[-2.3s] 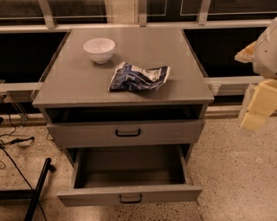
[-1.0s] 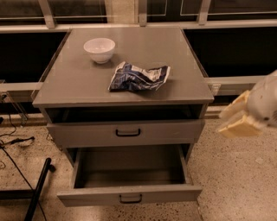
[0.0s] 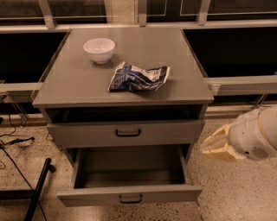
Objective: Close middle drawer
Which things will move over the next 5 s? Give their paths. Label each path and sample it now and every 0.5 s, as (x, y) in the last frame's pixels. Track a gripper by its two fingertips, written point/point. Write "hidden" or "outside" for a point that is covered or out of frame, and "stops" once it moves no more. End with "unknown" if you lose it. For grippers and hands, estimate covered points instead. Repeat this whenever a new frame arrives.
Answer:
robot gripper: (202, 146)/(202, 151) (193, 164)/(193, 169) (182, 184)/(183, 188) (175, 191)/(176, 196) (173, 194)/(173, 199) (173, 194)/(173, 199) (174, 193)/(174, 197) (176, 194)/(176, 199) (176, 199)/(176, 202) (175, 201)/(175, 205) (173, 202)/(173, 205)

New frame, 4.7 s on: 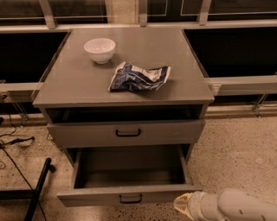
gray drawer with black handle: (130, 177) (130, 177) (130, 177) (130, 176) (130, 174) (130, 169) (129, 164) (129, 163) stops
robot gripper: (174, 202)/(174, 205) (172, 201)/(172, 205) (168, 200)/(168, 204) (165, 198)/(165, 202) (163, 195)/(163, 198) (162, 186)/(161, 189) (160, 177)/(159, 180) (158, 174)/(158, 177) (157, 171)/(156, 174) (162, 182)/(161, 186) (164, 189)/(164, 193)

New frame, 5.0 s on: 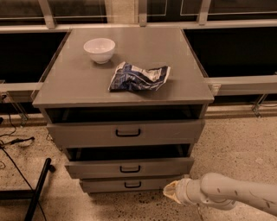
robot gripper: (164, 189)/(164, 193) (164, 189)/(164, 192) (163, 187)/(163, 190) (161, 179)/(160, 183) (159, 175)/(159, 179) (159, 174)/(158, 177) (159, 172)/(158, 175) (157, 168)/(157, 171) (156, 167)/(155, 170) (156, 168)/(155, 172) (159, 174)/(158, 177)

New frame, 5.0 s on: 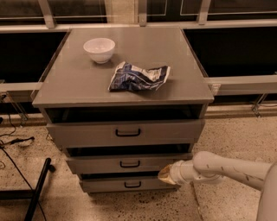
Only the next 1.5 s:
robot gripper: (159, 174)/(158, 177) (159, 174)/(158, 177) (159, 169)/(157, 182) (161, 165)/(156, 187)

